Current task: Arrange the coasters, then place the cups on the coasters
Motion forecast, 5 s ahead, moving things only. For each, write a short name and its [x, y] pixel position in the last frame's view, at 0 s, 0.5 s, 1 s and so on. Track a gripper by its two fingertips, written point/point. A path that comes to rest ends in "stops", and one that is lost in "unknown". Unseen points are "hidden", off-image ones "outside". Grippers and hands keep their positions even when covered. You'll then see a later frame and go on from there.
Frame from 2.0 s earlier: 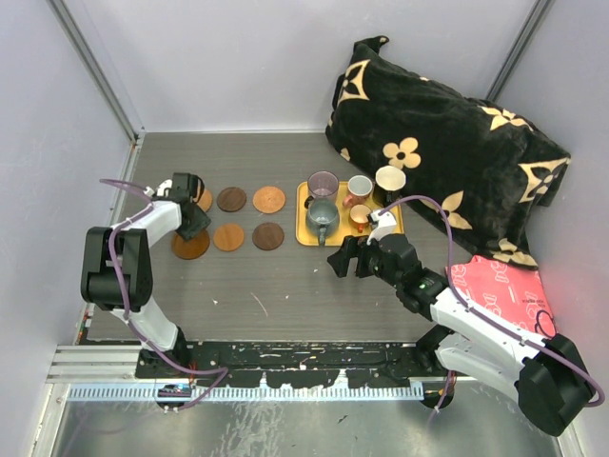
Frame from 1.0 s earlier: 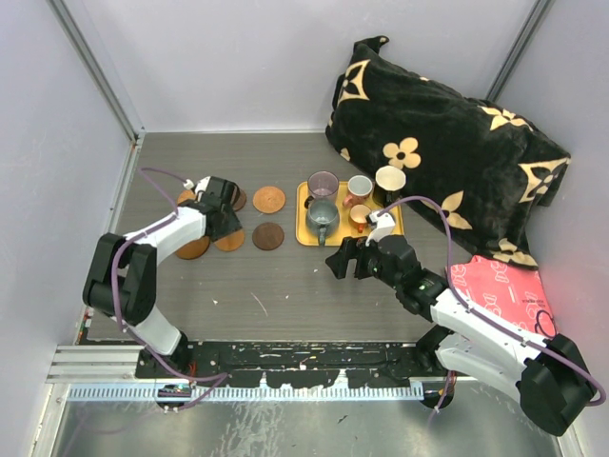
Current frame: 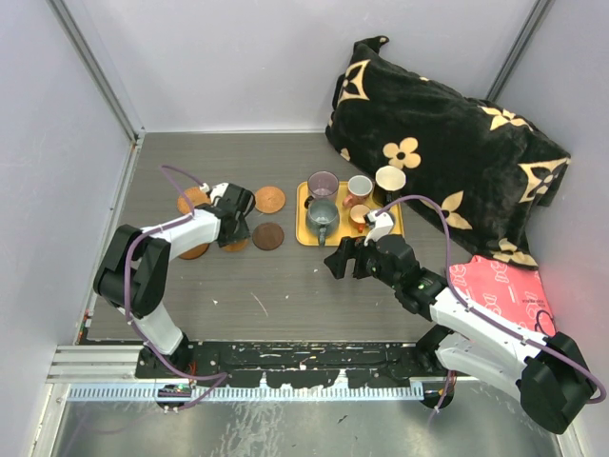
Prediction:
robot's left gripper: [231, 242]/[243, 237] [229, 242]/[241, 238] [225, 244]/[237, 239] [223, 244]/[235, 239] [222, 241]/[237, 236] [215, 221]/[233, 215] [219, 231]/[236, 226] [243, 235]/[260, 233] [295, 239]/[310, 240] [312, 239]/[327, 239] [314, 241]/[327, 240]
robot's right gripper: [325, 260]/[352, 254] [325, 260]/[351, 254] [325, 260]/[351, 254] [324, 259]/[350, 254] [323, 261]/[349, 255] [322, 254]/[350, 248] [322, 243]/[352, 239] [336, 228]/[370, 226] [367, 228]/[402, 232] [371, 235]/[406, 240] [371, 235]/[406, 241]

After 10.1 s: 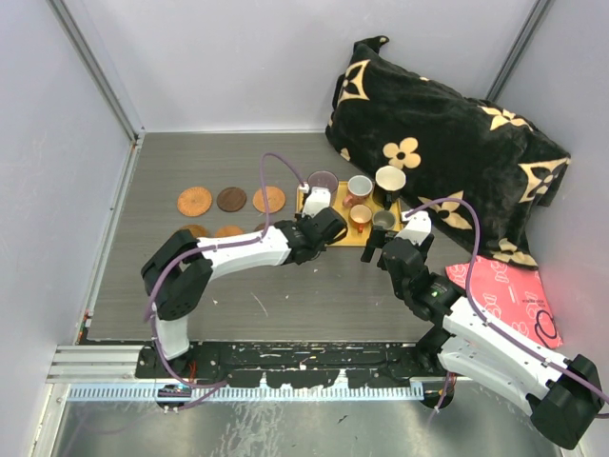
robot's left gripper: [310, 236]/[314, 237] [289, 230]/[294, 231] [219, 218]/[224, 217] [202, 214]/[207, 214] [190, 210]/[194, 209] [189, 207]/[193, 206] [190, 206]/[194, 205] [189, 207]/[194, 206] [189, 207]/[194, 206] [186, 207]/[196, 204] [178, 199]/[193, 196]

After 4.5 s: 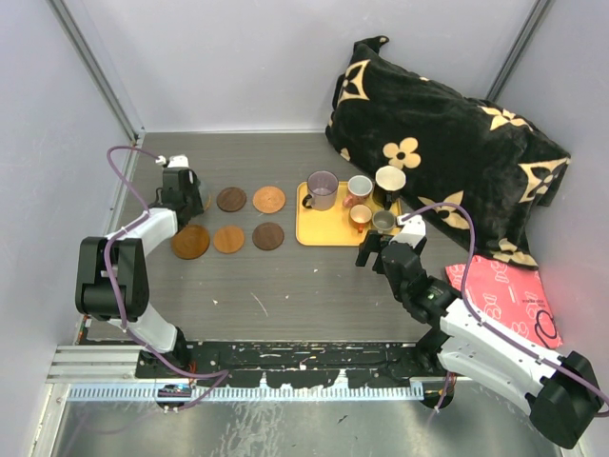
purple mug: [322, 190] [322, 190] [322, 190] [322, 190] [322, 190] [322, 190] [323, 190] [324, 189] [323, 188] [311, 183] [280, 195]
robot's left gripper: [186, 206]/[196, 204] [178, 199]/[193, 195] [205, 187]/[224, 184] [270, 192]/[287, 194] [296, 195]/[312, 199] [306, 197]/[321, 202] [310, 196]/[322, 201] [313, 199]/[318, 201] [314, 199]/[317, 200] [303, 197]/[306, 198] [269, 213]/[273, 214]

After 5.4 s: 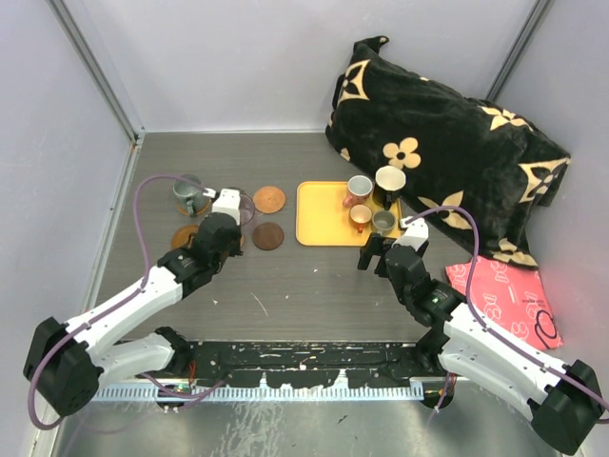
purple mug: [240, 212] [220, 226] [203, 230] [191, 232] [188, 232] stops
robot's left gripper: [234, 232]/[238, 233] [215, 246]/[218, 246] [194, 246]/[198, 245] [189, 251]/[193, 250] [189, 250]/[192, 249] [189, 251]/[193, 250] [188, 250]/[192, 249] [189, 250]/[192, 249] [188, 251]/[193, 249] [186, 249]/[195, 245] [180, 252]/[190, 247]

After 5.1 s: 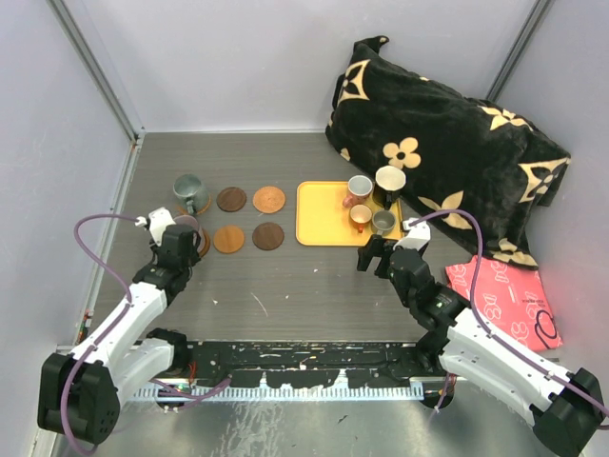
robot's left gripper: [177, 255]/[188, 249] [172, 260]/[184, 253] [171, 254]/[183, 247] [191, 243]/[204, 238] [253, 222]/[268, 221] [299, 203]/[315, 206] [324, 197]/[339, 202] [337, 194]/[350, 199] [342, 193]/[354, 198] [343, 197]/[353, 201] [348, 200]/[351, 201]

